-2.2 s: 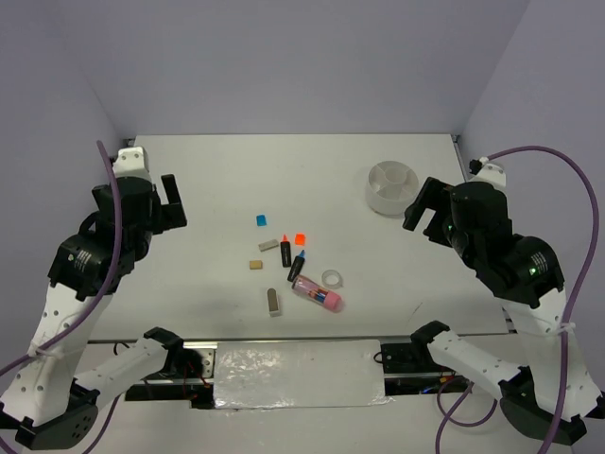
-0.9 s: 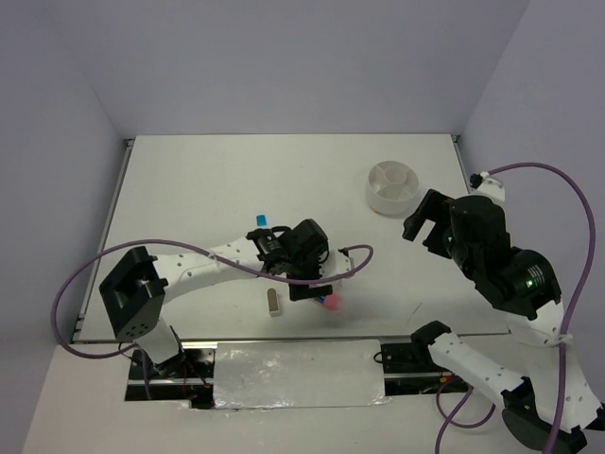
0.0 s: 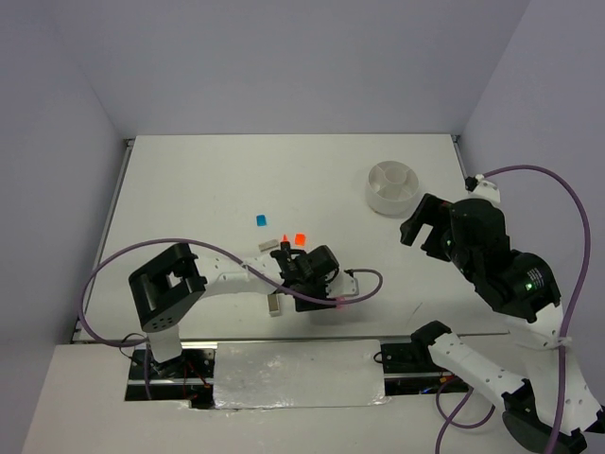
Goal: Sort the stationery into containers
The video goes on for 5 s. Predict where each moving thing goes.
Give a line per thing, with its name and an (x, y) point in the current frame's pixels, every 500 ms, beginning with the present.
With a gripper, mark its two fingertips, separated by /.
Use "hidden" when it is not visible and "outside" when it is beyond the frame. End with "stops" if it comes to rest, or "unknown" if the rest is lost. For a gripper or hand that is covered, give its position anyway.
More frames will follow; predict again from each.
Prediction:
clear tube with pink cap: (320, 294) (328, 289) (334, 255) (340, 239) (340, 240) (344, 231) (349, 222) (377, 184) (398, 162) (402, 166) (397, 172)
robot's left gripper: (309, 284)/(310, 306) (309, 297)/(312, 317) (319, 244)/(331, 258) (337, 246)/(345, 259) (335, 242)/(343, 255) (336, 244)/(343, 258) (321, 221)/(339, 240) (246, 210)/(276, 216) (212, 225)/(246, 225) (217, 231)/(250, 232) (219, 232)/(251, 233)
robot's right gripper: (403, 224)/(439, 237) (401, 221)/(437, 234) (401, 199)/(428, 216) (346, 215)/(370, 230) (341, 228)/(358, 236) (336, 228)/(349, 233) (334, 218)/(346, 222) (383, 162)/(398, 168) (406, 144)/(420, 150) (401, 152)/(415, 158) (392, 154)/(421, 165)

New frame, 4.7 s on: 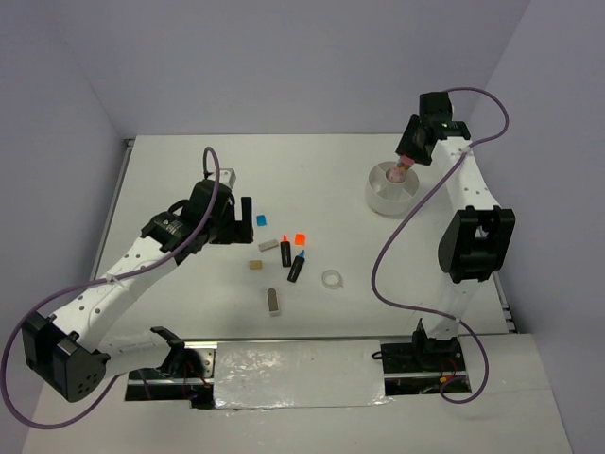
black highlighter with orange tip: (285, 252) (285, 252) (285, 252) (285, 252) (285, 252) (282, 251) (278, 252) (251, 208) (234, 215) (233, 222) (249, 223)
robot's left gripper: (219, 231)/(251, 231) (221, 238)/(253, 237) (241, 247)/(264, 247) (277, 247)/(294, 247) (275, 257)/(289, 256) (275, 260)/(286, 259) (274, 261)/(282, 260) (250, 221)/(259, 220) (226, 234)/(234, 234) (231, 237)/(239, 239) (244, 238)/(252, 240)
robot's right gripper: (402, 155)/(415, 161) (388, 146)/(417, 157) (339, 199)/(365, 204) (348, 211)/(375, 217) (348, 211)/(375, 217) (346, 213)/(372, 218) (341, 214)/(367, 219) (310, 219)/(336, 225) (292, 236)/(314, 238) (295, 241)/(308, 242) (291, 228)/(300, 228)

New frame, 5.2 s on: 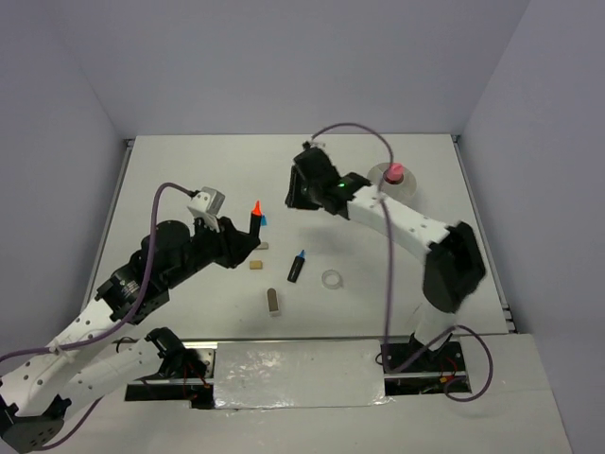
black highlighter with orange tip: (255, 222) (297, 204) (309, 210) (314, 212) (313, 209) (312, 205) (312, 207) (307, 201) (296, 186) (286, 176) (288, 176)
orange highlighter cap: hidden (327, 133) (313, 163) (315, 167) (317, 171) (314, 176) (312, 180) (306, 176) (294, 161) (284, 151) (287, 151)
robot's left gripper: (252, 236)/(259, 239) (300, 218)/(302, 223) (309, 221)/(309, 227) (313, 223)/(313, 229) (313, 219)/(314, 225) (313, 214)/(314, 219) (309, 213)/(311, 218) (313, 210)/(313, 217) (298, 193)/(301, 201) (285, 181)/(291, 188) (287, 181)/(292, 188)
robot's right gripper: (289, 201)/(298, 202) (320, 134)/(323, 131) (310, 170)/(310, 165) (312, 170)/(311, 166) (315, 177)/(314, 171) (307, 182)/(308, 176) (309, 187)/(310, 179) (303, 209)/(301, 196) (302, 207)/(306, 181) (285, 171)/(308, 154) (275, 169)/(292, 160)

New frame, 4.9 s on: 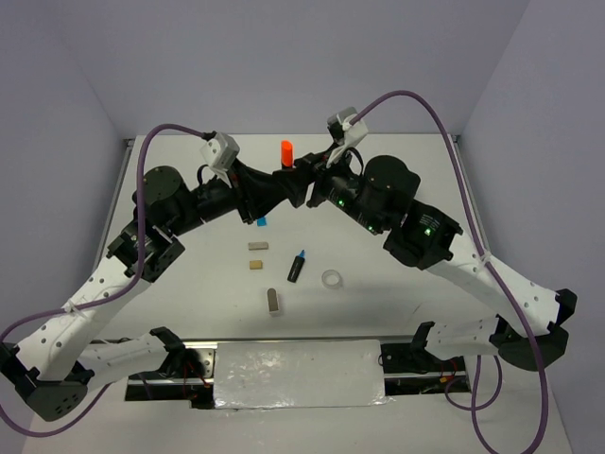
black highlighter with orange tip: (287, 177) (289, 172) (297, 167) (303, 198) (304, 197) (306, 198) (301, 191) (298, 186) (297, 190) (296, 201) (298, 202)
orange highlighter cap: (286, 152) (290, 148) (298, 141) (301, 173) (299, 172) (302, 175) (297, 166) (297, 161) (297, 165) (298, 177) (300, 179)
robot's left gripper: (287, 182)/(292, 189) (286, 178)/(292, 185) (285, 182)/(299, 212) (306, 197)/(308, 217) (315, 207)/(314, 213) (317, 200)/(314, 216) (317, 193)/(315, 207) (313, 199)/(313, 204) (309, 202)/(310, 207) (309, 215)/(308, 220) (309, 216)/(309, 220)
robot's right gripper: (274, 171)/(293, 161) (277, 165)/(284, 161) (286, 163)/(289, 158) (293, 201)/(290, 194) (294, 197)/(292, 191) (296, 197)/(295, 191) (287, 186)/(288, 180) (286, 184)/(287, 178) (290, 193)/(296, 165) (290, 171)/(296, 152) (290, 171)/(291, 167)

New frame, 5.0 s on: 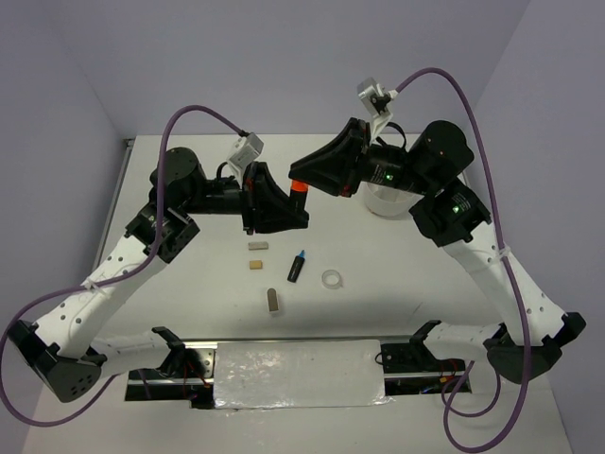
black highlighter with orange tip: (298, 202) (301, 199) (300, 195) (296, 187) (292, 196) (289, 210) (287, 218) (383, 178) (424, 175) (413, 179) (407, 188)
orange highlighter cap: (300, 180) (304, 176) (305, 173) (300, 164) (295, 173) (293, 190) (296, 195) hidden hidden hidden (408, 179)
robot's left gripper: (309, 216)/(309, 221) (312, 213)/(311, 218) (309, 207)/(308, 211) (307, 205)/(307, 210) (302, 211)/(301, 216) (296, 227)/(296, 231) (295, 229)/(295, 242) (254, 207)/(280, 220) (241, 220)/(269, 231) (244, 221)/(271, 233) (260, 229)/(286, 240)
robot's right gripper: (289, 171)/(290, 167) (293, 168)/(294, 164) (292, 166)/(293, 161) (290, 165)/(291, 162) (284, 196)/(287, 189) (281, 207)/(283, 201) (283, 205)/(285, 201) (404, 164)/(409, 167) (429, 163)/(434, 166) (416, 167)/(421, 169) (408, 157)/(435, 169)

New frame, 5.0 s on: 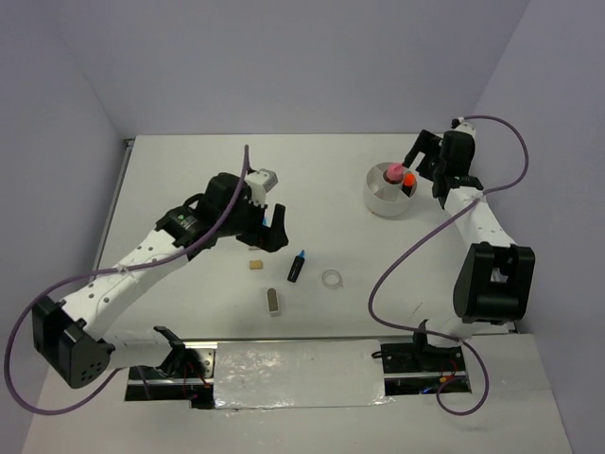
black highlighter with blue tip: (296, 267) (296, 267) (296, 267) (295, 265) hidden (184, 220) (190, 224) (215, 224) (252, 221) (288, 219) (307, 217)
blue highlighter cap: (261, 220) (261, 220) (261, 220) (261, 220) (261, 220) (261, 220) (262, 220) (273, 212) (289, 197) (305, 182) (316, 174)
robot's left gripper: (260, 229)/(286, 240) (279, 247)/(305, 258) (281, 267)/(301, 276) (287, 270)/(295, 273) (189, 204)/(199, 200) (185, 234)/(194, 230) (189, 236)/(199, 233) (203, 240)/(212, 238) (282, 230)/(284, 232) (303, 223)/(300, 227) (308, 224)/(305, 228)
robot's right gripper: (408, 157)/(435, 169) (394, 150)/(423, 162) (387, 175)/(417, 185) (385, 180)/(414, 189) (285, 177)/(315, 180) (249, 215)/(273, 213) (256, 220)/(269, 218) (267, 224)/(275, 223) (312, 133)/(317, 133) (308, 168)/(308, 165) (316, 166)/(315, 162)

